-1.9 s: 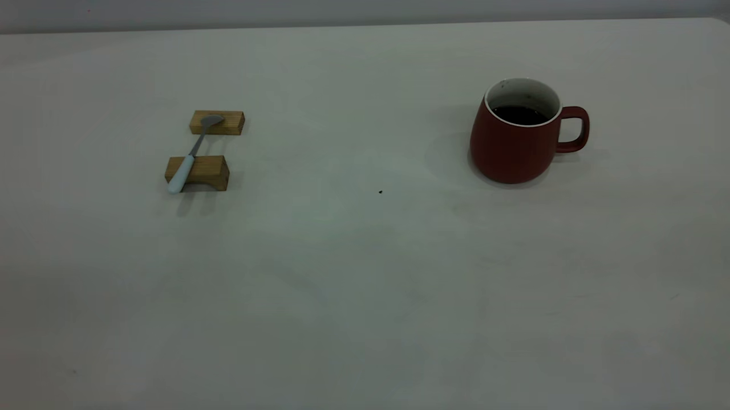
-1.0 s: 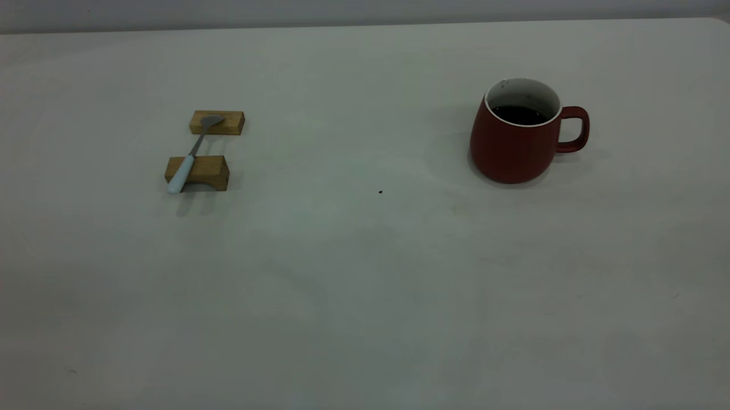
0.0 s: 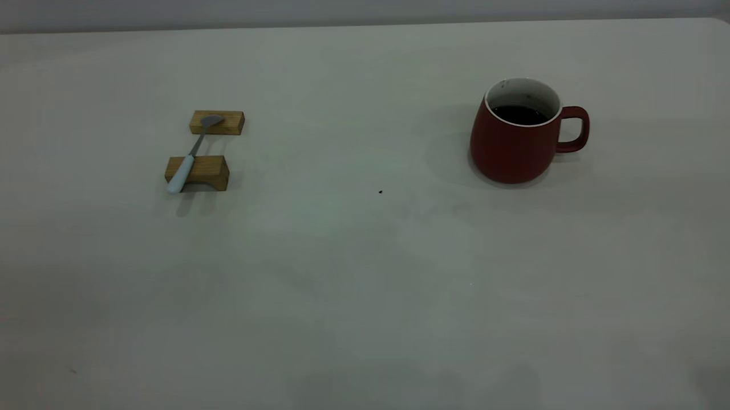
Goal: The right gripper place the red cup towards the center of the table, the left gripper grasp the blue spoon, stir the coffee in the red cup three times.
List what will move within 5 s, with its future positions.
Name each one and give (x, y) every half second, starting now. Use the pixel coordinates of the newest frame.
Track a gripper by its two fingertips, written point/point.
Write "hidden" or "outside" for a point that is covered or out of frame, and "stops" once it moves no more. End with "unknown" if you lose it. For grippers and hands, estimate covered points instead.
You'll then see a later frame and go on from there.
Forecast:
red cup: (522, 131) (522, 131) (522, 131) (522, 131) (501, 129) (456, 125) (412, 121) (408, 121) (405, 121) (388, 120) (371, 119)
robot's right gripper: outside outside (636, 52)/(666, 20) (600, 126)/(613, 93) (571, 143)/(577, 108) (506, 145)/(509, 108) (433, 119)/(437, 80) (408, 117)/(411, 77) (447, 106)/(450, 70) (454, 138)/(459, 103) (412, 135)/(418, 101)

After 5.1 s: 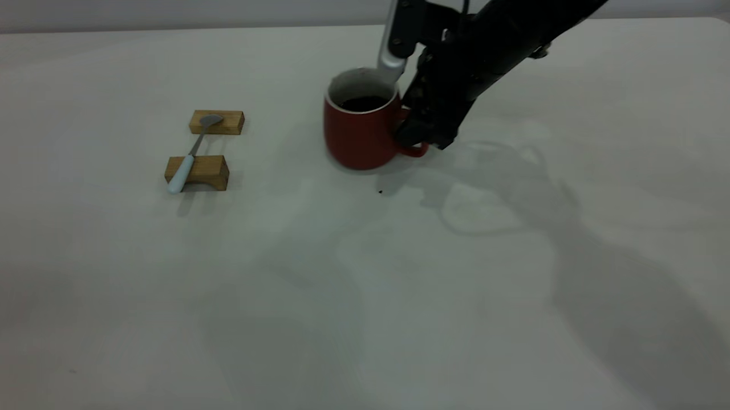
red cup: (367, 118) (352, 128) stops
robot's left gripper: outside outside outside outside outside outside outside outside outside outside (51, 160)/(108, 154)
robot's right gripper: (401, 140)/(407, 105) (406, 114)/(419, 83) (533, 10)/(583, 15) outside outside outside outside stops

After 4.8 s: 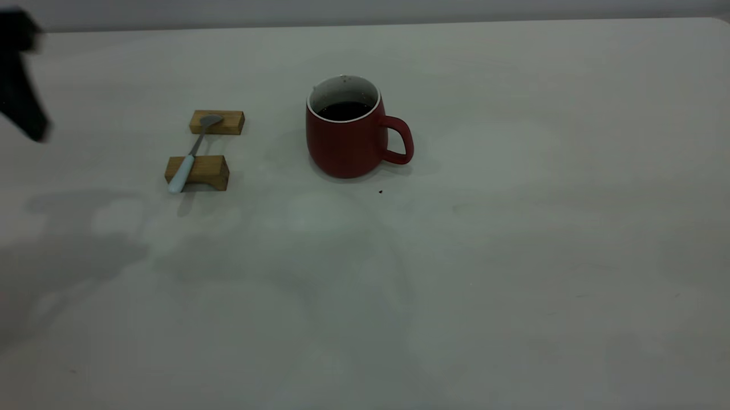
blue-handled spoon: (193, 156) (193, 156) (193, 156) (193, 156) (191, 155) (187, 154) hidden (244, 11) hidden (331, 15) (333, 49)
robot's left gripper: outside/(37, 127) (122, 163)/(173, 159) (140, 179)/(188, 175) (151, 201)/(197, 198) (169, 214)/(195, 212) (179, 211)/(190, 210) (193, 147)/(204, 143) (312, 1)/outside outside outside outside

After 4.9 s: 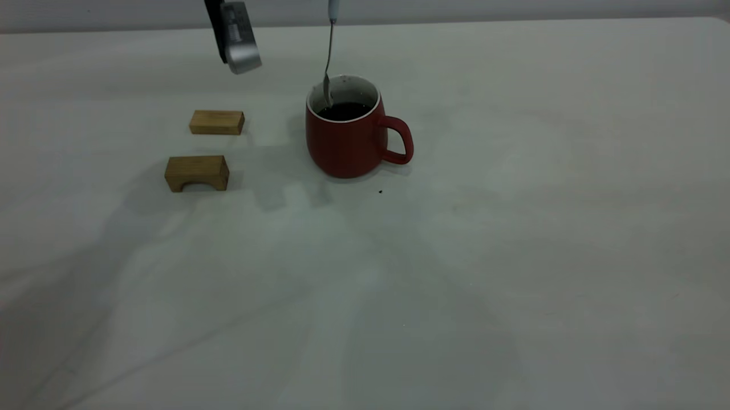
blue-handled spoon: (330, 40) (345, 76) (332, 89) (366, 94) (337, 86) (356, 106) (365, 95) (325, 100) (326, 109) (321, 103) (319, 101)
robot's left gripper: outside (393, 16)/(390, 11) (378, 34)/(375, 28) (408, 57)/(406, 51) (391, 32)/(388, 26) (383, 70)/(383, 65) (408, 43)/(405, 37) (370, 59)/(369, 54) (359, 65)/(358, 60) (324, 105)/(335, 75) outside

